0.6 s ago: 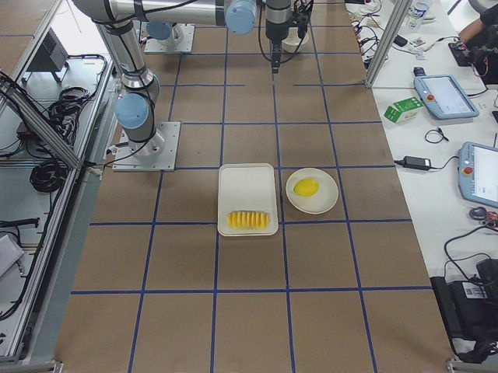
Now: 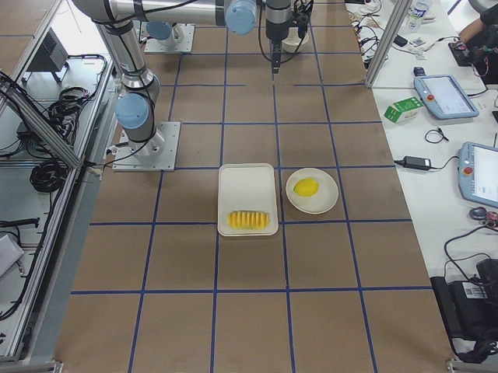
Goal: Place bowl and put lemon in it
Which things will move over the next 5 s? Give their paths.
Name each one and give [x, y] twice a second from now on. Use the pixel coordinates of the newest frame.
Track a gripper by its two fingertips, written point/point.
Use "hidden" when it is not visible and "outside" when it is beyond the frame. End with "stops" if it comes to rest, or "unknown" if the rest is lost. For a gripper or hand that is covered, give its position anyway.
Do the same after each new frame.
yellow lemon: [306, 187] [306, 187] [306, 187] [306, 187] [306, 187] [306, 187] [306, 187] [305, 188] [304, 189] [302, 164] [299, 138]
white bowl: [294, 41] hidden hidden hidden [294, 41] [294, 41] [293, 43] [290, 52] [286, 62] hidden hidden
left gripper: [275, 74]/[275, 69] [281, 93]/[282, 88] [287, 112]/[288, 107] [293, 134]/[294, 128] [299, 164]/[301, 158] [304, 176]/[305, 170] [307, 187]/[308, 180] [307, 191]/[308, 183] [307, 195]/[307, 186] [303, 170]/[304, 162] [300, 144]/[301, 136]
right gripper: [296, 27]/[296, 23] [295, 30]/[296, 26] [295, 32]/[296, 28] [295, 35]/[296, 30] [294, 37]/[295, 33] [294, 36]/[295, 33] [293, 37]/[294, 35] [289, 47]/[290, 44] [285, 56]/[286, 53] [281, 61]/[282, 58] [278, 65]/[278, 62]

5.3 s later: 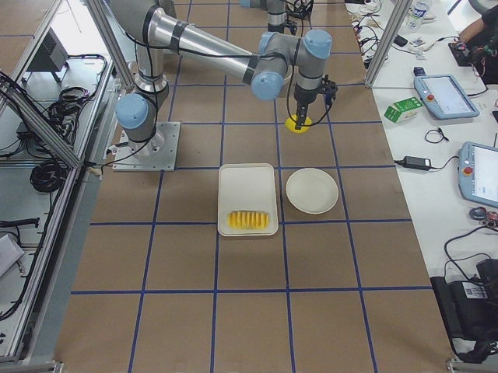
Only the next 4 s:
yellow lemon: [298, 124] [291, 97] [286, 78] [283, 76] [280, 73] [278, 71] [277, 74] stops
left gripper: [298, 129]/[300, 121] [291, 102]/[292, 95] [285, 83]/[286, 76] [283, 80]/[284, 73] [280, 77]/[281, 70] [279, 74]/[280, 68] [280, 71]/[281, 65] [281, 71]/[282, 66] [282, 80]/[283, 74]

